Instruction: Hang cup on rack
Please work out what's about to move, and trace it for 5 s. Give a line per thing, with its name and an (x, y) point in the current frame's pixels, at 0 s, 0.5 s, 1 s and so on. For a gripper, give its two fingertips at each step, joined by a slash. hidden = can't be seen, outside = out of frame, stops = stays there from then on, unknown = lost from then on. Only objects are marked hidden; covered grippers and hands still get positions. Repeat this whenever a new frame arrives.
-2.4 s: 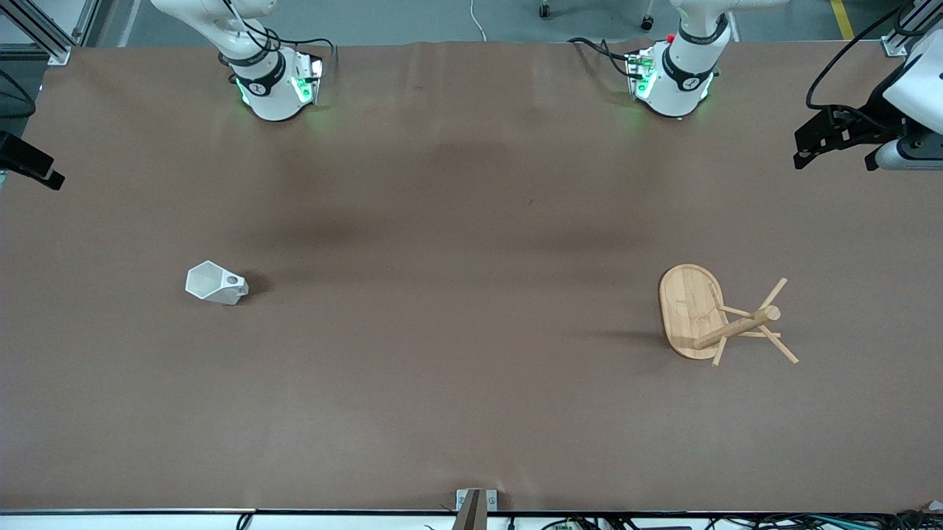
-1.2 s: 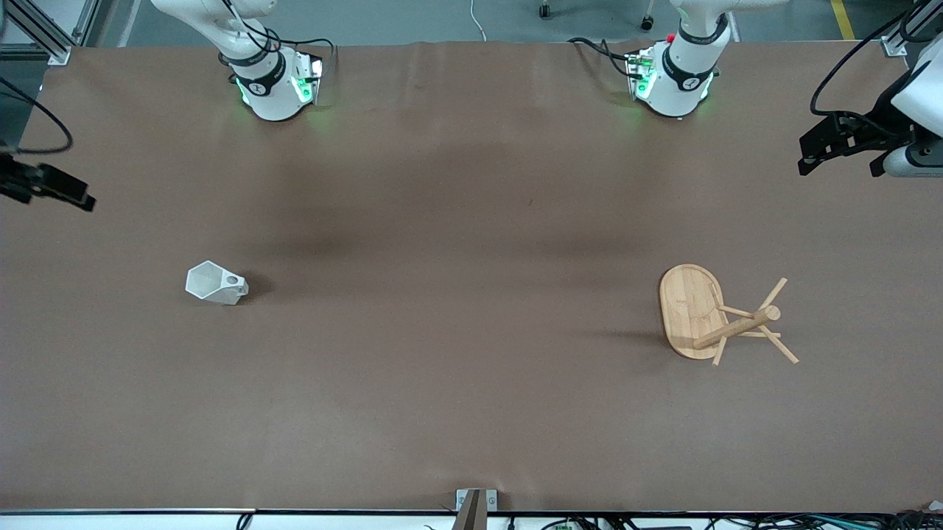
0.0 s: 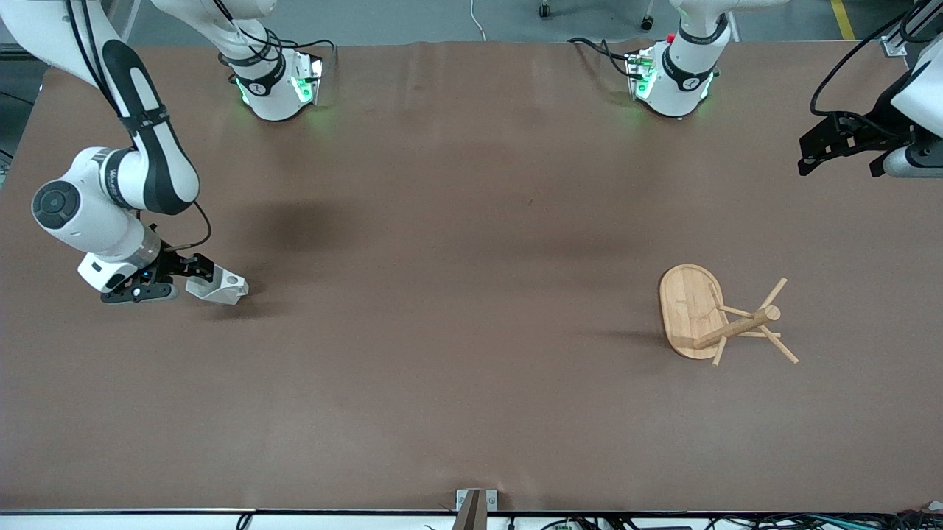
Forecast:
white faceted cup: (215, 283) (215, 283) (244, 272) (321, 245) (401, 215) (456, 182) (468, 175) (472, 173) (476, 169) stops
robot's left gripper: (803, 171)/(869, 172) (802, 171)/(869, 172) (802, 171)/(869, 172) (799, 171)/(865, 173) (723, 157)/(776, 172) (579, 98)/(622, 142) (509, 102)/(540, 152) (471, 127)/(498, 177) (468, 133)/(494, 180) (473, 137)/(500, 183) (479, 140)/(505, 183)
robot's right gripper: (169, 282)/(206, 278) (191, 286)/(205, 284) (201, 280)/(203, 280) (264, 259)/(266, 258) (389, 222)/(390, 221) (457, 183)/(458, 182) (461, 180)/(461, 180) (469, 171)/(470, 170) stops

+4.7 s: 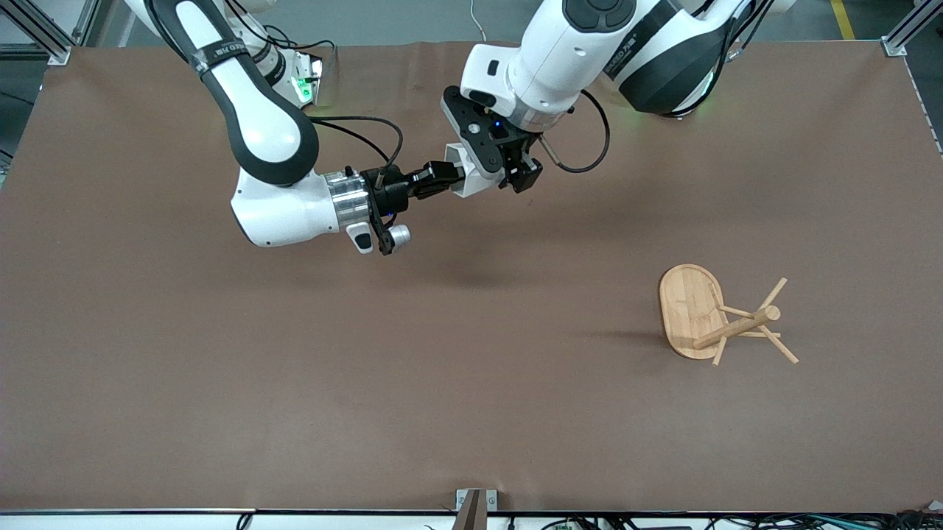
white faceted cup: (482, 168) (482, 168) (482, 168) (480, 169) (491, 191) (546, 230) (637, 280) (659, 293) (675, 302) (688, 310) (694, 315)
robot's left gripper: (475, 137)/(502, 183) (480, 142)/(504, 182) (482, 143)/(504, 180) (481, 145)/(502, 181) (486, 155)/(511, 188) (542, 207)/(578, 228) (623, 253)/(661, 265) (646, 262)/(681, 270) (659, 278)/(694, 286) (669, 285)/(704, 293) (677, 292)/(711, 300)
robot's right gripper: (477, 170)/(477, 169) (476, 170)/(477, 169) (476, 170)/(477, 169) (462, 178)/(472, 171) (353, 231)/(378, 226) (184, 261)/(219, 264) (52, 233)/(101, 242) outside/(54, 195) outside/(54, 173) outside/(47, 169) outside/(43, 171)

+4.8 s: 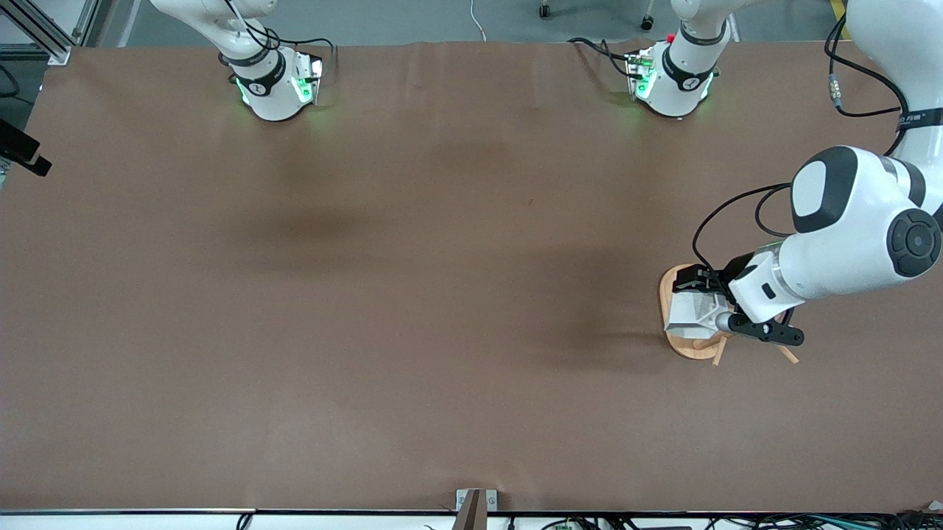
white faceted cup: (694, 314) (695, 317) (695, 321) (704, 325) (713, 329) (722, 331) stops
robot's left gripper: (676, 288)/(710, 296) (678, 294)/(712, 302) (679, 295)/(712, 303) (688, 297)/(722, 305) (686, 296)/(728, 305) (690, 296)/(733, 305) (708, 276)/(756, 282) (730, 264)/(785, 273) (767, 253)/(827, 266) (795, 222)/(866, 231) (784, 197)/(851, 202)

